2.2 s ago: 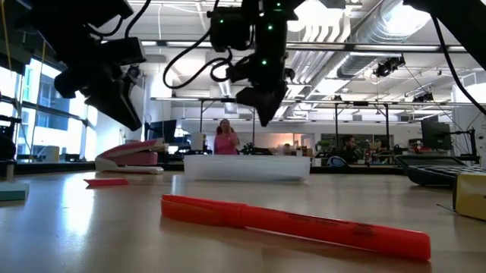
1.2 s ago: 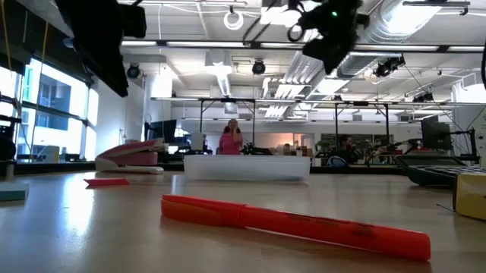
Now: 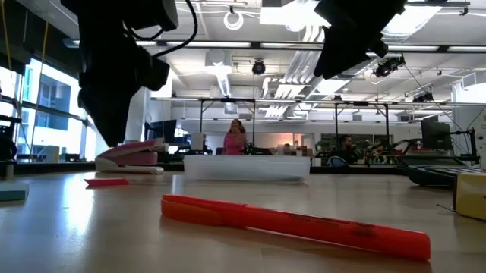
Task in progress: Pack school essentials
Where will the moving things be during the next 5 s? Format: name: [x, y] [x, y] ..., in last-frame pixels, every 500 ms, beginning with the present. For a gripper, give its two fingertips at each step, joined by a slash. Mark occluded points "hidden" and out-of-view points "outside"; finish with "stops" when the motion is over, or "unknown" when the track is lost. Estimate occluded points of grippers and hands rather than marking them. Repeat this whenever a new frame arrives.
small pink eraser: [107, 182] [107, 182] [107, 182] [105, 182] [114, 177] [168, 146] [247, 118] hidden hidden hidden hidden
robot's left gripper: [111, 132]/[117, 127] [112, 156]/[118, 155] [104, 172]/[109, 173] [101, 175]/[102, 176] [113, 168]/[114, 169] [171, 130]/[173, 131] [253, 102]/[254, 102] [249, 147]/[250, 147] [240, 134]/[240, 134] [207, 103]/[207, 100] [162, 120]/[161, 117]
robot's right gripper: [316, 76]/[323, 79] [316, 76]/[324, 79] [315, 76]/[323, 79] [315, 76]/[323, 78] [315, 76]/[323, 78] [315, 76]/[323, 78] [314, 75]/[323, 79] [315, 76]/[324, 80] [311, 70]/[319, 75] [282, 18]/[286, 26] outside/[277, 8]

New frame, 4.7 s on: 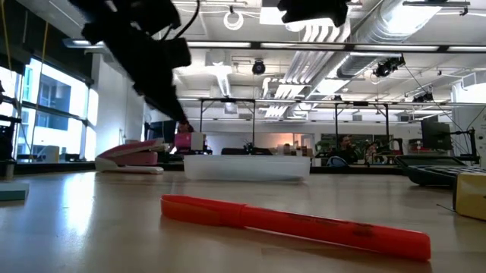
orange highlighter: [293, 225] [293, 225] [293, 225] [293, 225] [293, 225] [285, 220] [283, 209] [283, 156] [273, 106] [265, 118] [269, 145]
robot's left gripper: [185, 111]/[184, 107] [160, 120]/[160, 117] [153, 125]/[154, 121] [148, 127]/[149, 121] [111, 144]/[112, 140] [109, 144]/[111, 141] [109, 144]/[111, 141] [95, 143]/[95, 139] [83, 140]/[80, 135] [90, 133]/[86, 126] [99, 129]/[96, 121]
robot's right gripper: [279, 8]/[282, 19] [266, 2]/[270, 14] [262, 17]/[267, 34] [261, 96]/[266, 108] [235, 158]/[247, 162] [245, 247]/[260, 232] [274, 241]/[275, 240] [277, 161]/[277, 160] [271, 92]/[271, 91] [260, 118]/[260, 118] [263, 149]/[265, 149]

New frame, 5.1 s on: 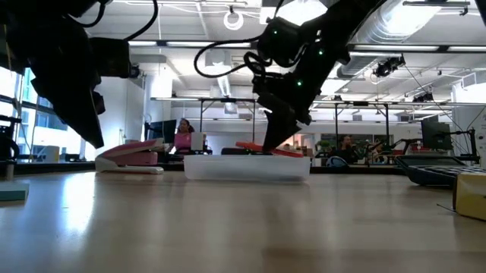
robot's left gripper: [98, 129]/[94, 121] [99, 130]/[96, 122] [102, 132]/[99, 120] [102, 131]/[98, 119] [102, 131]/[99, 118] [101, 131]/[100, 118] [100, 132]/[101, 118] [100, 132]/[101, 118] [102, 129]/[103, 114] [116, 82]/[117, 54] [93, 29]/outside
robot's right gripper: [263, 151]/[265, 151] [257, 138]/[264, 138] [263, 90]/[267, 92] [310, 74]/[312, 78] [345, 62]/[345, 67] [357, 75]/[357, 81] [361, 85]/[360, 89] [369, 92]/[365, 98] stops

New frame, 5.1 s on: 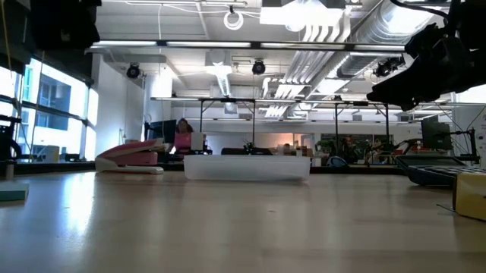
teal sticky note pad: [12, 192] [12, 192] [12, 192] [12, 192] [12, 192] [12, 192] [12, 192] [14, 188] [47, 173] [126, 152] [204, 131]
robot's left gripper: [92, 15]/outside [58, 43]/[57, 26] [24, 83]/[23, 76] outside outside outside outside outside [30, 165]/[27, 166] [156, 131]/[159, 132] [224, 118]/[224, 120]

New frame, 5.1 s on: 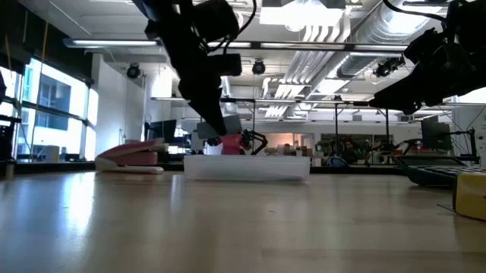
teal sticky note pad: [219, 127] [219, 148] [219, 169] [219, 173] stops
robot's left gripper: [223, 121]/[224, 122] [223, 145]/[222, 143] [223, 135]/[224, 131] [207, 89]/[211, 77] [196, 77]/[196, 57] [195, 47]/[193, 10] [197, 44]/[194, 8] [196, 45]/[194, 8] [197, 46]/[195, 10] [199, 51]/[202, 18] [200, 51]/[200, 16]
robot's right gripper: [374, 98]/[369, 105] [374, 99]/[369, 105] [375, 99]/[369, 106] [375, 100]/[369, 106] [375, 102]/[370, 108] [376, 103]/[370, 109] [371, 96]/[370, 110] [371, 51]/[364, 76] outside/[370, 22] [372, 15]/[378, 52] [379, 7]/[397, 51]

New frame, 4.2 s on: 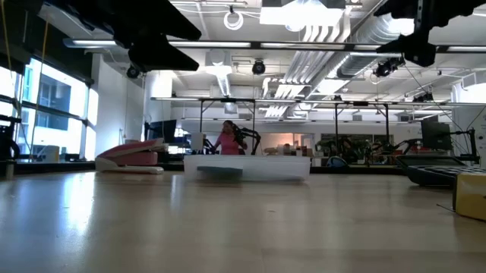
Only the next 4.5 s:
robot's right gripper: [375, 16]/[376, 51] [373, 17]/[384, 56] outside/[390, 41] [396, 48]/[440, 83] outside outside outside outside outside outside

